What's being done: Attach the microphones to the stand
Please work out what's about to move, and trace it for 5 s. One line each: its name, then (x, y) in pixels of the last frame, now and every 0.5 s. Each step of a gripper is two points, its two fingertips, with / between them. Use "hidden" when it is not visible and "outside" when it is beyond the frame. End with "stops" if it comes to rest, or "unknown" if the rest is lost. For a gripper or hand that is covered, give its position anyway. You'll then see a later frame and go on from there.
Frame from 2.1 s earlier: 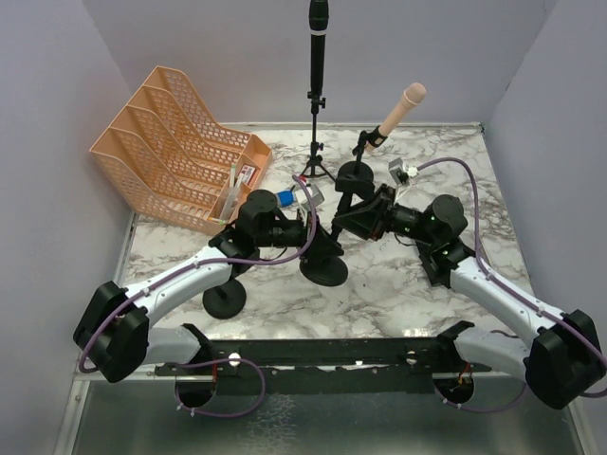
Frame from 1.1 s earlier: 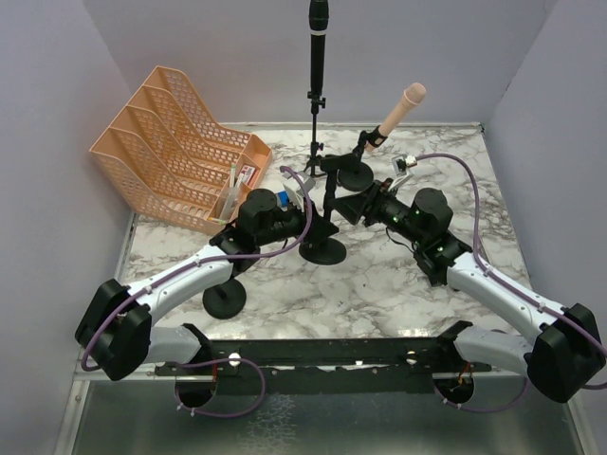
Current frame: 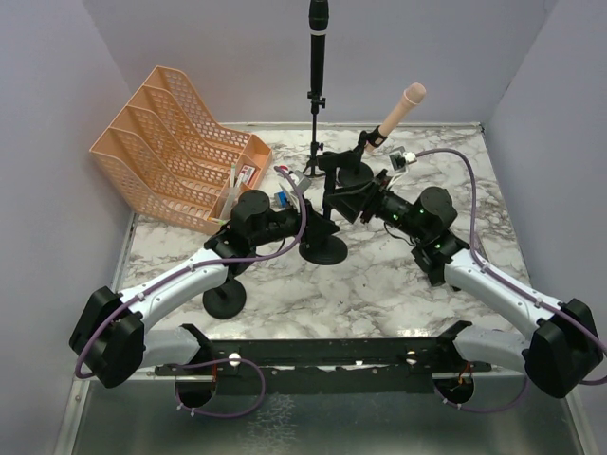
black round-base microphone stand with spring clip: (327, 209) (331, 223) (331, 223) (330, 221) (329, 215) (332, 218) (335, 220) (334, 231) (332, 240) (330, 241) (324, 245)
robot's left gripper: (337, 225)/(339, 227) (341, 236)/(342, 238) (341, 237)/(342, 240) (340, 236)/(342, 239) (337, 242)/(339, 244) (332, 238)/(334, 240) (326, 224)/(340, 239) (336, 203)/(346, 215) (343, 210)/(347, 215) (345, 214)/(345, 215) (336, 223)/(337, 224)
robot's right gripper: (326, 197)/(333, 191) (330, 211)/(331, 207) (332, 202)/(338, 188) (330, 189)/(332, 185) (334, 168)/(336, 165) (332, 147)/(335, 145) (338, 163)/(341, 161) (333, 188)/(334, 185) (332, 198)/(333, 195) (343, 219)/(352, 203) (334, 240)/(342, 228)

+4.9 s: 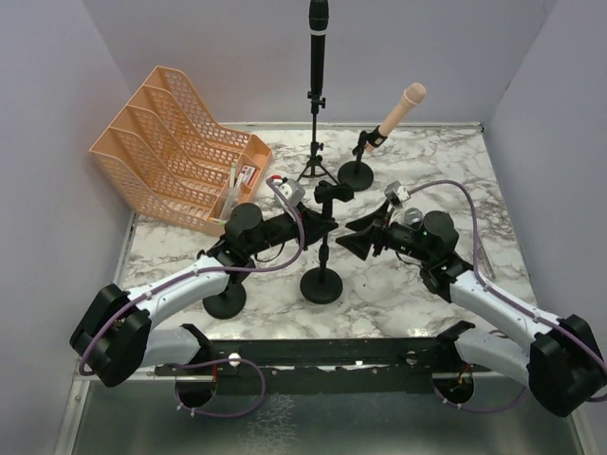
robot's left gripper: (337, 221)/(338, 222) (336, 223)/(336, 224) (334, 224)/(335, 225) (332, 226)/(333, 227) (332, 226)/(333, 227) (329, 222)/(329, 223) (333, 228)/(333, 229) (331, 228)/(332, 228) (329, 226)/(329, 227) (328, 224)/(328, 224) (341, 239)/(341, 240)
robot's right gripper: (337, 238)/(345, 225) (322, 251)/(326, 237) (310, 252)/(316, 239) (307, 253)/(314, 237) (319, 254)/(329, 240) (305, 244)/(315, 232) (319, 252)/(328, 238) (314, 249)/(320, 239) (307, 249)/(309, 245) (305, 246)/(314, 236) (315, 269)/(316, 257)

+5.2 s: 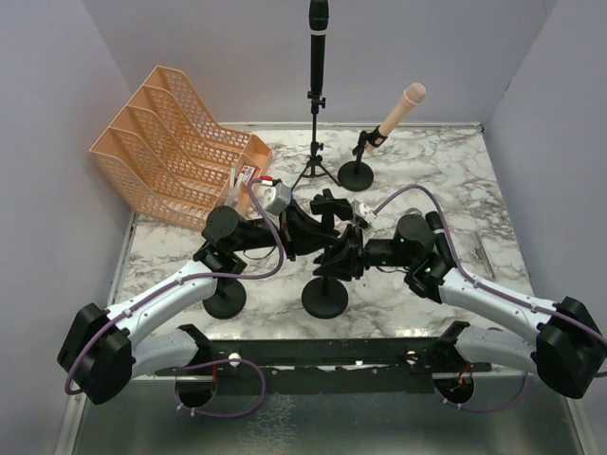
black round-base microphone stand with spring clip: (326, 256) (321, 232) (332, 211) (337, 208) (335, 212) (337, 208) (342, 191) (344, 203) (337, 172) (324, 160) (327, 171)
robot's left gripper: (341, 237)/(341, 238) (321, 200)/(322, 201) (308, 202)/(328, 219) (326, 233)/(335, 250) (336, 243)/(337, 244) (339, 243)/(339, 245) (346, 226)/(347, 229) (345, 237)/(344, 239) (338, 203)/(340, 205) (326, 187)/(328, 188) (330, 204)/(332, 206)
robot's right gripper: (314, 266)/(315, 260) (305, 233)/(309, 228) (319, 214)/(324, 211) (320, 216)/(324, 212) (316, 221)/(319, 216) (323, 224)/(328, 207) (336, 212)/(333, 199) (337, 218)/(334, 212) (330, 186)/(332, 182) (313, 172)/(325, 167) (338, 182)/(348, 168)

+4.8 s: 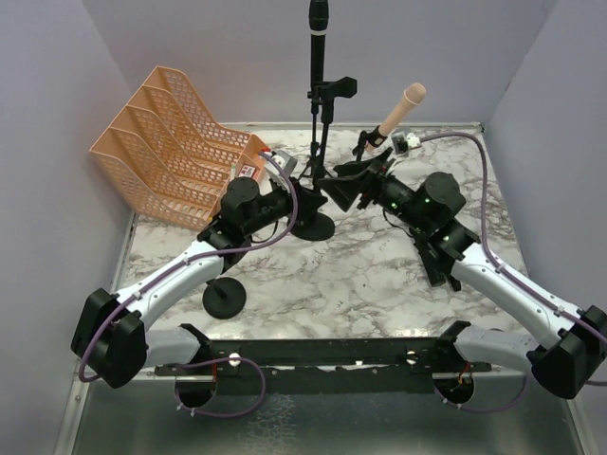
black round-base microphone stand with spring clip: (321, 162) (335, 180) (342, 194) (345, 198) (344, 196) (331, 169) (319, 159) (319, 169) (319, 170) (318, 170) (317, 182)
robot's left gripper: (325, 196)/(327, 197) (338, 216)/(339, 218) (339, 231)/(339, 234) (342, 233)/(341, 235) (344, 233)/(344, 235) (335, 200)/(336, 202) (321, 189)/(323, 191) (322, 201)/(324, 203) (326, 211)/(327, 213) (321, 201)/(323, 202) (321, 215)/(322, 217)
robot's right gripper: (320, 178)/(335, 167) (340, 203)/(339, 184) (341, 209)/(335, 195) (340, 206)/(336, 198) (338, 205)/(337, 203) (327, 175)/(328, 172) (311, 167)/(319, 163) (310, 197)/(320, 188) (309, 198)/(313, 194) (310, 188)/(315, 187) (321, 176)/(336, 174)

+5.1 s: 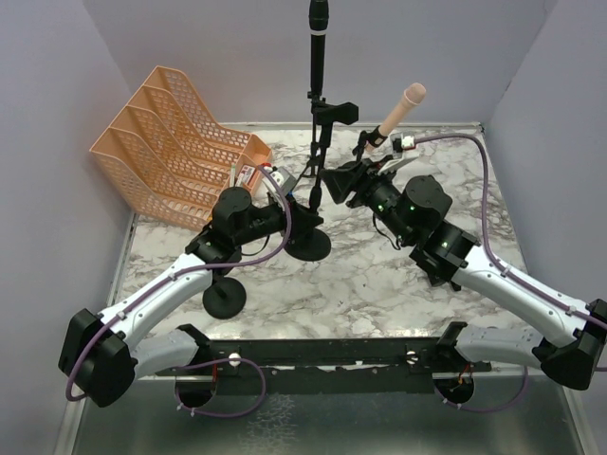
black round-base microphone stand with spring clip: (317, 185) (317, 186) (315, 184) (314, 195) (315, 210) (312, 218) stops
robot's left gripper: (321, 216)/(322, 217) (322, 218)/(323, 219) (314, 208)/(326, 223) (284, 193)/(312, 208) (254, 186)/(287, 194) (254, 186)/(288, 194) (278, 171)/(308, 195) (305, 150)/(318, 186) (310, 168)/(311, 206) (313, 174)/(314, 197) (313, 176)/(314, 193)
robot's right gripper: (321, 170)/(337, 167) (308, 148)/(325, 145) (314, 138)/(317, 137) (306, 169)/(311, 165) (307, 184)/(311, 181) (303, 199)/(308, 193) (310, 214)/(320, 202) (325, 231)/(335, 220) (333, 234)/(344, 224) (337, 234)/(348, 226) (342, 227)/(355, 221)

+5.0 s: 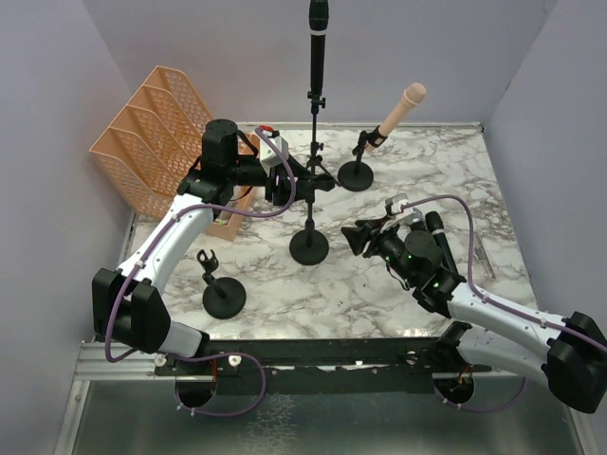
black microphone with silver mesh head: (425, 247) (425, 247) (425, 247) (425, 247) (425, 247) (428, 247) (414, 245) (409, 242) (406, 217) (374, 190) (341, 163)
robot's right gripper: (342, 227)/(355, 221) (344, 228)/(357, 223) (344, 228)/(357, 224) (351, 220)/(365, 218) (397, 215)/(421, 221) (409, 234)/(434, 239) (401, 237)/(424, 241) (404, 227)/(417, 229) (403, 199)/(414, 202) (377, 153)/(387, 148) (334, 155)/(341, 144)

